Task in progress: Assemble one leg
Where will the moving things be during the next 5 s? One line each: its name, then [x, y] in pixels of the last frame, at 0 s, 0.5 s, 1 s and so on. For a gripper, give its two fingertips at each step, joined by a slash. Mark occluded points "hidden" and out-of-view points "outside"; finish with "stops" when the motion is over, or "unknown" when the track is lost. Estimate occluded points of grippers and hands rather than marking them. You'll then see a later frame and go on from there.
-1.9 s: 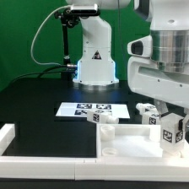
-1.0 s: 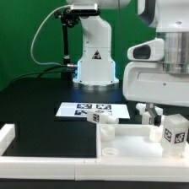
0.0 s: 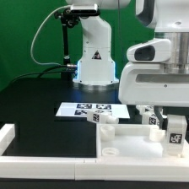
gripper: [167, 130]/[185, 130] [167, 128]/[181, 131] [168, 127]/[179, 132] [157, 126]/outside [158, 129]/outside [167, 129]/[185, 131] [170, 128]/[183, 133] [170, 128]/[180, 134] [159, 128]/outside [158, 131]/outside [168, 131]/[183, 135]

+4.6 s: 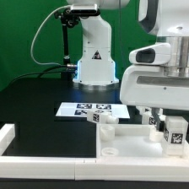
gripper: [162, 132]/[187, 134] [169, 131]/[183, 135] [175, 132]/[180, 138] [164, 130]/outside [161, 131]/outside [163, 135]/[187, 137] [169, 134]/[183, 138] [175, 135]/[180, 140] [166, 131]/[187, 140] [162, 129]/outside [157, 132]/[187, 135]

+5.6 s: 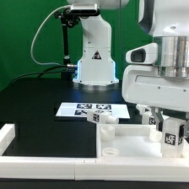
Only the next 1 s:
gripper: [166, 132]/[181, 135] [171, 131]/[175, 136] [172, 131]/[172, 136]

